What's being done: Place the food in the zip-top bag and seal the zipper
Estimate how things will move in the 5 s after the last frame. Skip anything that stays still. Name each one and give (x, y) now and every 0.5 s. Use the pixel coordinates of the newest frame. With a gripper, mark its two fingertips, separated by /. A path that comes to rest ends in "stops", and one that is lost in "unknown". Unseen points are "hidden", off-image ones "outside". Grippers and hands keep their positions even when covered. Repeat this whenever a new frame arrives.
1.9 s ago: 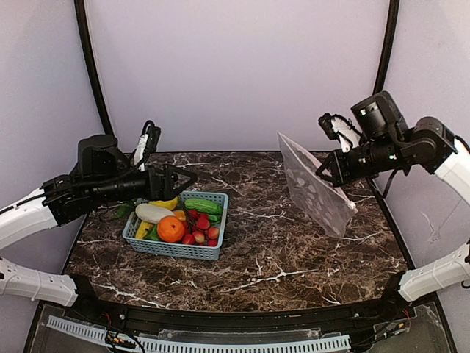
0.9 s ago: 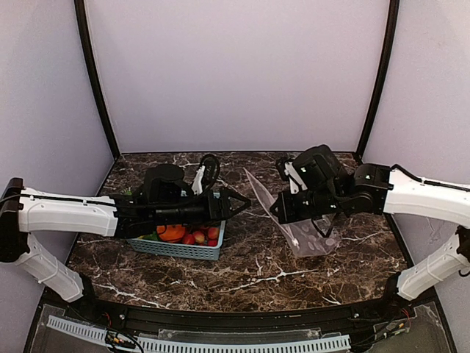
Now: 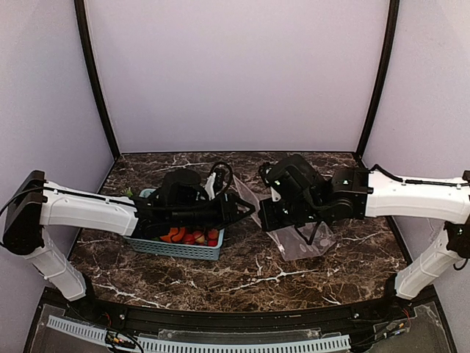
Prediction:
left gripper: (255, 208)/(255, 211) (250, 212)/(250, 214) (245, 214)/(245, 216) (236, 215)/(236, 218) (235, 219)/(235, 222) (246, 205)/(246, 208) (216, 207)/(217, 211) (185, 217)/(187, 224) (178, 223)/(181, 230) stops

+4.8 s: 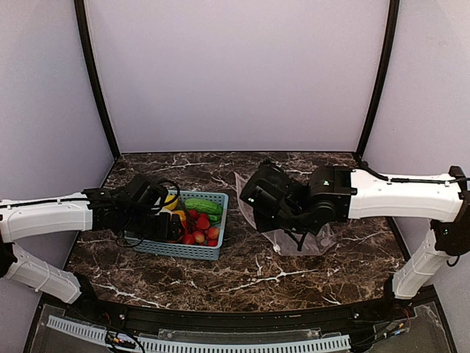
clear zip-top bag: (284, 221) (283, 220) (280, 216) (279, 214) (279, 217) (285, 222) (290, 228) (290, 234) (289, 240) (288, 244) (289, 240)
orange: (171, 229) (175, 220) (217, 201) (237, 193) (242, 200) (246, 199) (252, 198) (253, 205) (252, 208) (252, 211) (275, 231)
left gripper: (178, 222)/(181, 230) (181, 216)/(184, 222) (223, 197)/(226, 204) (243, 191)/(247, 196) (249, 198)/(253, 202) (254, 197)/(258, 202) (260, 196)/(263, 200) (262, 202)/(266, 207) (261, 204)/(263, 211) (258, 206)/(261, 213) (246, 203)/(248, 208)
right gripper: (255, 211)/(255, 213) (254, 211)/(254, 213) (255, 208)/(255, 210) (259, 206)/(259, 208) (259, 206)/(259, 209) (262, 207)/(262, 210) (265, 207)/(265, 209) (265, 200)/(265, 203) (263, 205)/(263, 207) (262, 208)/(262, 210) (265, 209)/(265, 211)

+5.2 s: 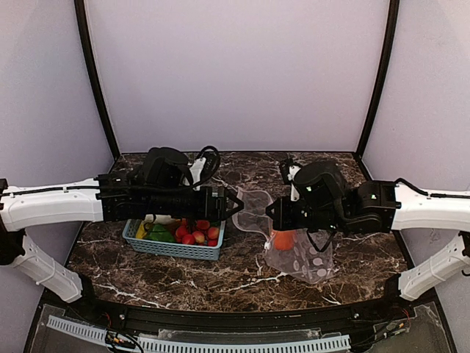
orange: (283, 238) (285, 241) (289, 243) (289, 245) (289, 246) (289, 246) (288, 247) (288, 247) (287, 247) (286, 247) (283, 246)
white radish with green leaves: (154, 215) hidden hidden hidden (154, 215) (154, 215) (154, 215) (155, 214) (156, 209) (161, 201) (185, 185)
left gripper: (242, 202)/(243, 207) (243, 219)/(244, 223) (247, 210)/(247, 213) (239, 212)/(239, 215) (175, 196)/(177, 199) (158, 205)/(162, 210) (157, 205)/(160, 211) (156, 204)/(158, 208) (154, 200)/(155, 204) (157, 192)/(159, 196) (181, 177)/(184, 181)

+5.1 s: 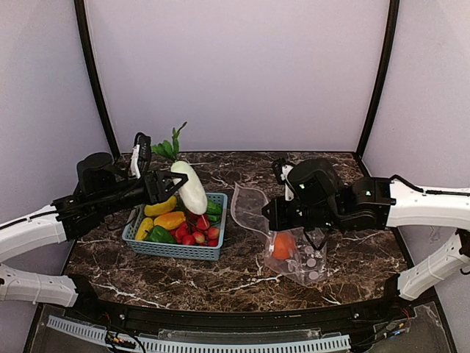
white radish with green leaves: (188, 183) (224, 174) (238, 191) (242, 206) (259, 226) (269, 231) (271, 232) stops
left gripper: (184, 175)/(187, 179) (223, 168)/(226, 171) (240, 186)/(243, 189) (244, 203)/(247, 207) (244, 204)/(245, 209) (230, 194)/(231, 198) (204, 197)/(206, 202) (188, 206)/(189, 210) (193, 216)/(193, 221) (193, 217)/(193, 221) (188, 210)/(189, 212)

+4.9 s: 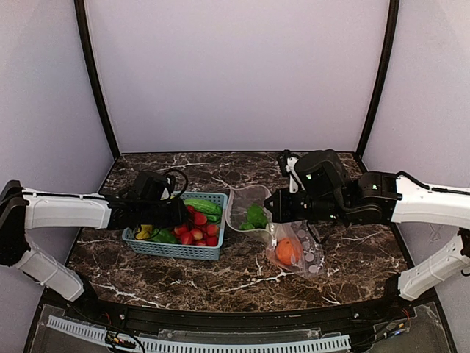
clear zip-top bag: (279, 233) (279, 235) (279, 234) (283, 233) (294, 231) (297, 232) (299, 233) (301, 232) (300, 231) (294, 232) (300, 239)
orange: (288, 252) (289, 252) (289, 252) (297, 249) (315, 244) (314, 245) (314, 244) (315, 243) (313, 248) (305, 266) (327, 262)
white radish with green leaves: (273, 232) (272, 232) (273, 232) (279, 231) (290, 230) (291, 231) (293, 231) (294, 230) (296, 227) (295, 235) (305, 244)
bunch of red lychees: (196, 227) (189, 201) (219, 189) (242, 193) (251, 216) (255, 219) (256, 224) (263, 218) (263, 208) (266, 194) (273, 226)
left gripper: (189, 213)/(190, 216) (177, 183)/(177, 186) (207, 173)/(207, 176) (231, 177)/(231, 180) (244, 200)/(244, 203) (252, 205)/(252, 207) (254, 208)/(254, 211) (265, 202)/(265, 205) (265, 192)/(265, 195) (269, 179)/(269, 182) (280, 210)/(280, 214)
right gripper: (264, 201)/(264, 204) (263, 203)/(263, 205) (263, 203)/(263, 205) (266, 200)/(266, 202) (270, 195)/(270, 197) (271, 198)/(271, 200) (271, 200)/(271, 202) (271, 197)/(271, 199) (270, 192)/(270, 194) (273, 183)/(273, 185) (276, 193)/(276, 195)

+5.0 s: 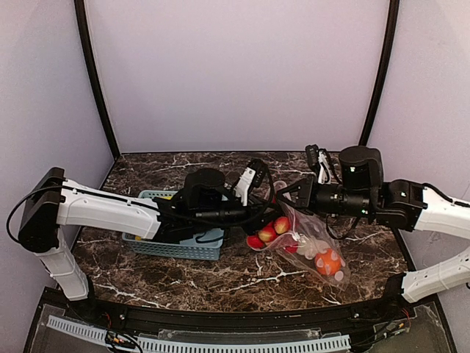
clear zip-top bag: (300, 239) (301, 237) (301, 236) (299, 233) (293, 225) (287, 217) (285, 218) (284, 219) stops
orange: (328, 262) (328, 252) (327, 253) (324, 252) (313, 250) (303, 248) stops
white radish with green leaves: (305, 244) (307, 238) (308, 238) (305, 237) (292, 233) (280, 230) (276, 231) (273, 232) stops
bunch of red lychees: (273, 227) (278, 232) (283, 234) (288, 238) (290, 242) (292, 247) (290, 247) (287, 247) stops
left gripper: (281, 210)/(281, 214) (286, 215)/(286, 221) (261, 222)/(261, 227) (247, 222)/(248, 226) (261, 206)/(261, 209) (274, 190)/(274, 192) (262, 189)/(262, 192) (249, 189)/(250, 193) (204, 184)/(203, 188) (186, 198)/(181, 204) (176, 209)/(168, 215)
right gripper: (276, 193)/(276, 195) (280, 198)/(280, 200) (280, 197)/(280, 199) (281, 195)/(281, 197) (286, 191)/(286, 193) (291, 186)/(291, 188) (293, 186)/(293, 189) (295, 187)/(295, 189) (291, 190)/(291, 192) stops

